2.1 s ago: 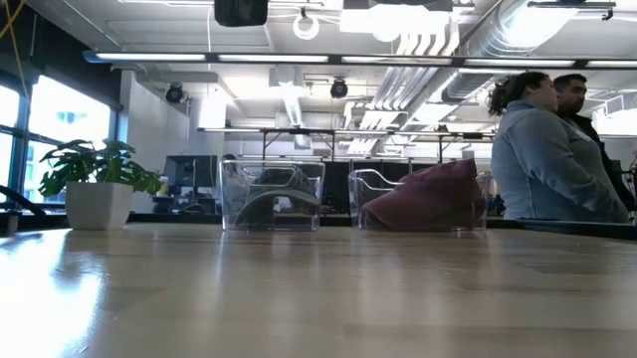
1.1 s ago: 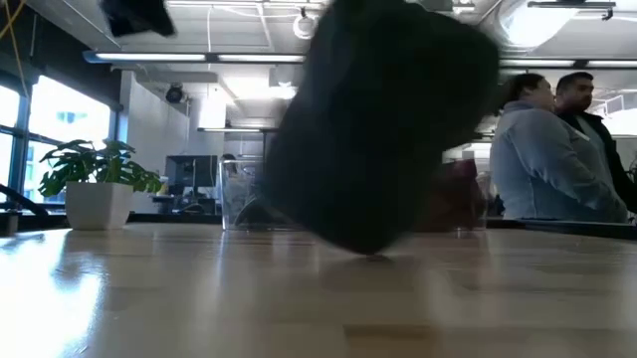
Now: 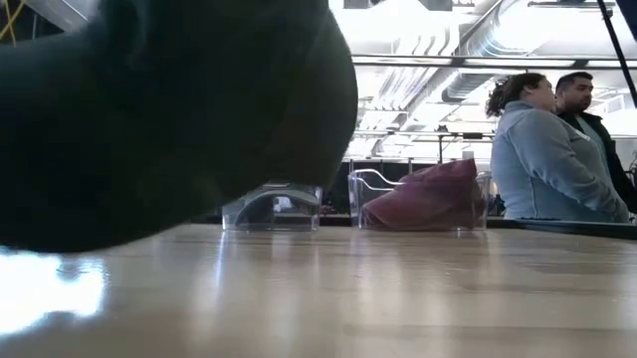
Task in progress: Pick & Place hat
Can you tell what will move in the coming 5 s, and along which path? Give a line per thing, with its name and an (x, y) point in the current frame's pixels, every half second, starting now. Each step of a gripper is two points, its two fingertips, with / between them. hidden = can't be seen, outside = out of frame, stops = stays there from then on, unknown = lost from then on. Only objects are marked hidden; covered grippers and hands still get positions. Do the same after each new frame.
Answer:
dark green baseball cap: (164, 111) (161, 183) (173, 206) (173, 206) (164, 206) (147, 207) (154, 167) (273, 55) (269, 114) (278, 141) (284, 163)
robot's left gripper: outside outside outside (195, 86)/(205, 67) (253, 163)/(263, 124) (213, 206)/(226, 177) (195, 131)/(196, 127) (282, 8)/(282, 7) (282, 73)/(283, 73) (293, 108)/(293, 108) (299, 132)/(299, 132)
robot's right gripper: outside (189, 97)/(188, 99) (226, 90)/(235, 108) (390, 51)/(391, 66) outside outside outside (472, 7)/(473, 7) (485, 31)/(484, 33) (463, 19)/(463, 21) (421, 35)/(422, 36)

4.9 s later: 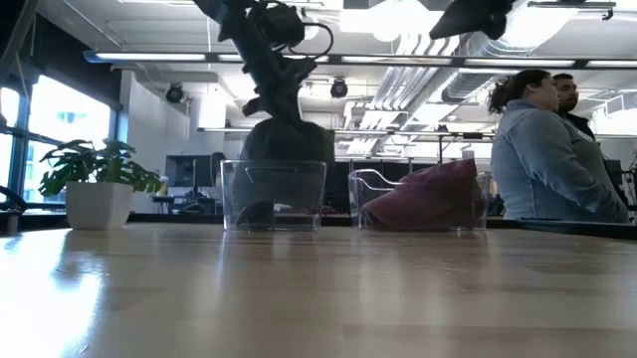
dark green baseball cap: (285, 162) (283, 165) (282, 167) (279, 170) (279, 172) (283, 171) (284, 171) (283, 171) (283, 172) (283, 174) (287, 177)
robot's left gripper: (300, 128)/(301, 128) (272, 130)/(283, 118) (221, 128)/(227, 125) (244, 158)/(244, 158) (246, 157)/(246, 157) (259, 166)/(259, 166) (262, 172)/(262, 172) (266, 169)/(266, 169) (250, 150)/(250, 150) (265, 170)/(265, 170) (268, 183)/(268, 183)
robot's right gripper: (430, 35)/(431, 36) (372, 57)/(373, 60) (339, 129)/(339, 129) (310, 164)/(310, 164) (305, 164)/(305, 164) (331, 140)/(331, 140) (342, 172)/(342, 172) (314, 184)/(314, 184) (319, 173)/(319, 173) (321, 169)/(321, 169) (332, 162)/(332, 162)

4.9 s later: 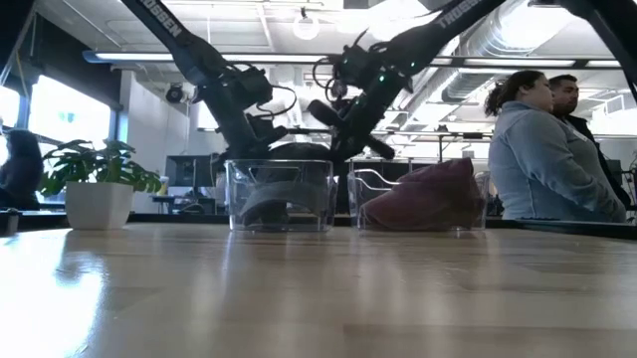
robot's left gripper: (269, 185)/(269, 185) (246, 154)/(246, 154) (246, 108)/(246, 108) (247, 77)/(247, 77) (244, 47)/(244, 47) (243, 22)/(243, 22) outside (181, 7)/(181, 7) (181, 66)/(181, 66) (170, 74)/(170, 74) (149, 83)/(149, 83)
robot's right gripper: (325, 167)/(325, 167) (313, 136)/(313, 136) (298, 163)/(298, 163) (338, 65)/(338, 65) outside outside (520, 69)/(520, 69) (506, 81)/(506, 81) stops

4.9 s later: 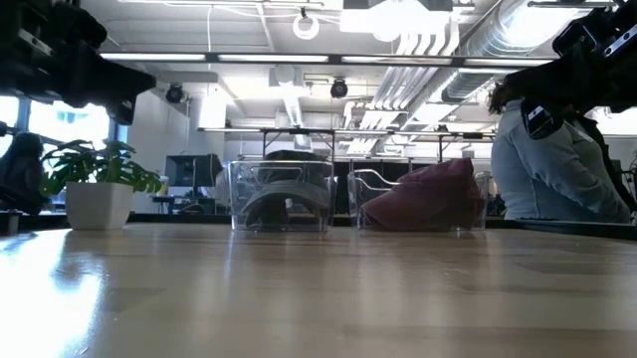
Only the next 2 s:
robot's left gripper: (154, 87)/(154, 87) (139, 77)/(138, 77) stops

